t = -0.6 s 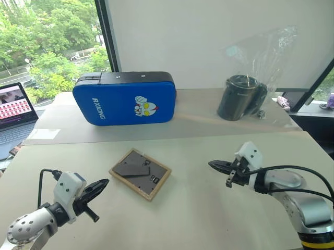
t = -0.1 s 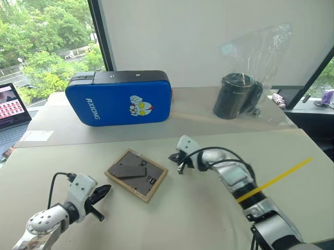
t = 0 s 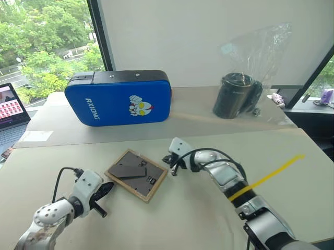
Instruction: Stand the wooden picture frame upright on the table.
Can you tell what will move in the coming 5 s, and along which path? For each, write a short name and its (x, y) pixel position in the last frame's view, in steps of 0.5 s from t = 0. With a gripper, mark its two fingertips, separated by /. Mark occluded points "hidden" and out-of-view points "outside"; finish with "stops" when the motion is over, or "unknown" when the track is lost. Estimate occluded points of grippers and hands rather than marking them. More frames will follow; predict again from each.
wooden picture frame: (137, 174) (144, 174) (151, 173) (156, 172) (158, 171) (157, 170) (158, 170) stops
left gripper: (113, 183)/(114, 184) (120, 179)/(121, 181) (126, 175)/(128, 177) (125, 170)/(126, 180) (138, 167)/(136, 181) (146, 169)/(143, 181) (146, 173)/(144, 180) stops
right gripper: (162, 159)/(163, 160) (170, 165)/(172, 166) (179, 170)/(180, 172) (183, 174)/(184, 175) (178, 176)/(178, 177) (179, 169)/(179, 170) (173, 160)/(175, 159) (146, 167)/(152, 159) (140, 170)/(147, 161) (147, 164)/(154, 156) (151, 160)/(161, 150)

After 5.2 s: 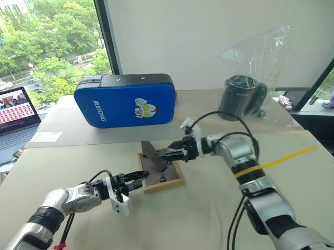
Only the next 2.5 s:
wooden picture frame: (161, 170) (159, 170) (161, 169) (170, 159) (179, 148) (185, 154)
left gripper: (149, 173)/(147, 181) (149, 174)/(147, 182) (150, 172)/(148, 181) (142, 169)/(146, 181) (135, 165)/(144, 180) (133, 164)/(145, 181)
right gripper: (156, 157)/(168, 147) (189, 182)/(186, 160) (175, 184)/(168, 168) (182, 165)/(180, 154) (189, 147)/(192, 140) (192, 147)/(197, 142)

